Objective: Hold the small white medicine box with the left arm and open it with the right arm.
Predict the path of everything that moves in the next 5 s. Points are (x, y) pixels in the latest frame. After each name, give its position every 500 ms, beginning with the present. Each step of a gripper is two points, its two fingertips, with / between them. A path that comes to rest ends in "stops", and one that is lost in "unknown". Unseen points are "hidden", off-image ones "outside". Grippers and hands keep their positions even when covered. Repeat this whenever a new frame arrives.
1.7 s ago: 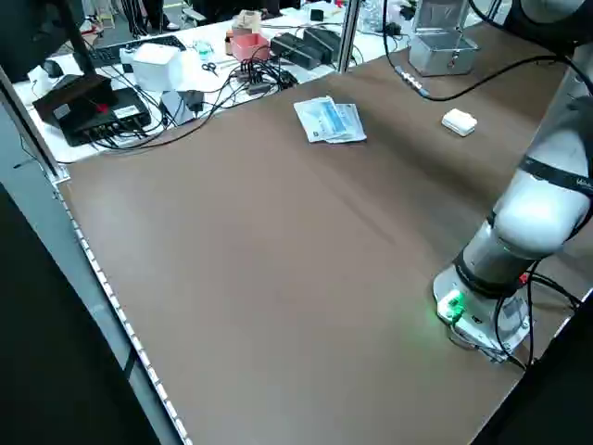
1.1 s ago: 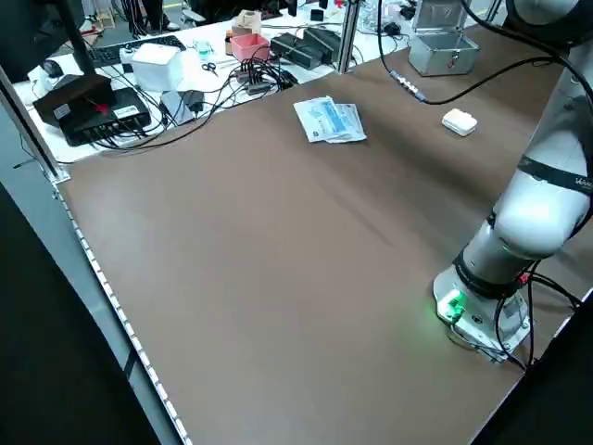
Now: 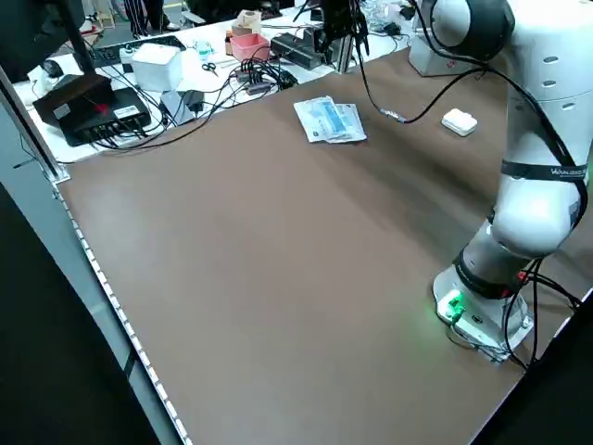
left gripper: (330, 64)/(367, 55) (342, 69)/(375, 64) (353, 73)/(383, 73) (365, 79)/(391, 83) (381, 95)/(398, 111) (397, 108)/(407, 133) (410, 112)/(420, 136) (424, 115)/(433, 138) (437, 118)/(445, 139) (445, 120)/(454, 136) (450, 121)/(458, 134)
right gripper: (476, 79)/(500, 82) (473, 84)/(497, 87) (471, 88)/(494, 93) (468, 93)/(491, 99) (466, 98)/(487, 105) (465, 103)/(484, 111) (464, 105)/(482, 114) (463, 108)/(480, 117) (462, 111)/(478, 120) stops

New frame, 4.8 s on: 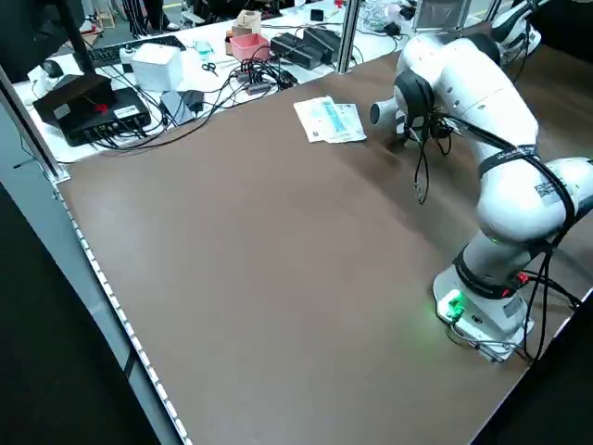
right gripper: (462, 114)/(476, 123) (463, 115)/(475, 124) (463, 117)/(473, 124) (463, 118)/(472, 124) (463, 119)/(470, 124) (463, 120)/(469, 124) (462, 121)/(468, 124) stops

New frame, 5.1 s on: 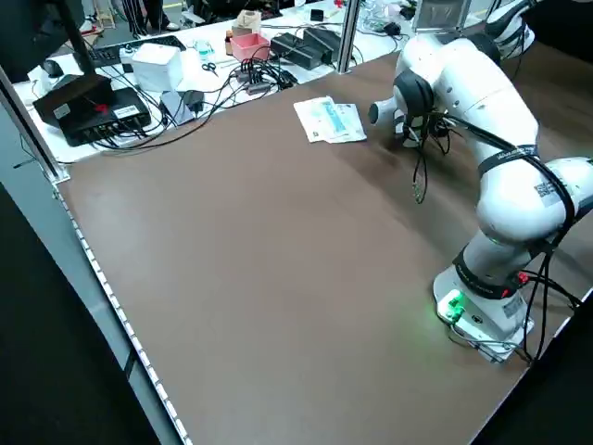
left gripper: (450, 121)/(457, 132) (448, 118)/(457, 134) (447, 116)/(457, 137) (435, 115)/(443, 141) (423, 115)/(430, 145) (412, 111)/(420, 139) (400, 106)/(410, 133) (388, 101)/(401, 126) (375, 90)/(396, 103) (361, 80)/(390, 81) (349, 84)/(375, 79)
right gripper: (458, 121)/(463, 125) (457, 122)/(462, 126) (456, 122)/(461, 126) (455, 123)/(460, 127) (454, 124)/(460, 127) (453, 126)/(458, 128) (451, 128)/(457, 129) (450, 130)/(456, 130) (449, 131)/(454, 131) (448, 131)/(453, 131) (451, 115)/(457, 115)

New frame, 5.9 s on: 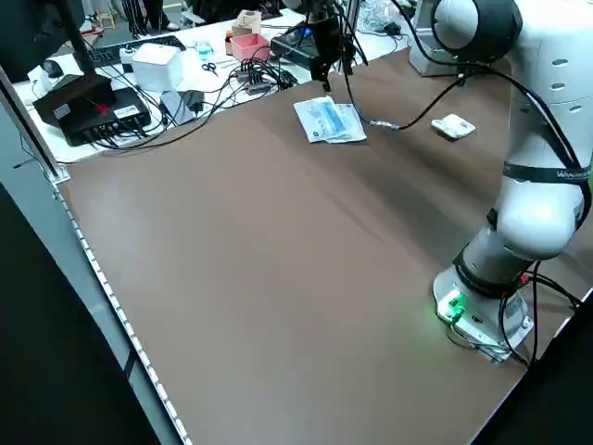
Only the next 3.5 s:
left gripper: (328, 92)/(350, 76) (326, 73)/(350, 60) (325, 55)/(350, 44) (323, 40)/(349, 30) (321, 32)/(347, 22) (318, 23)/(345, 13) stops

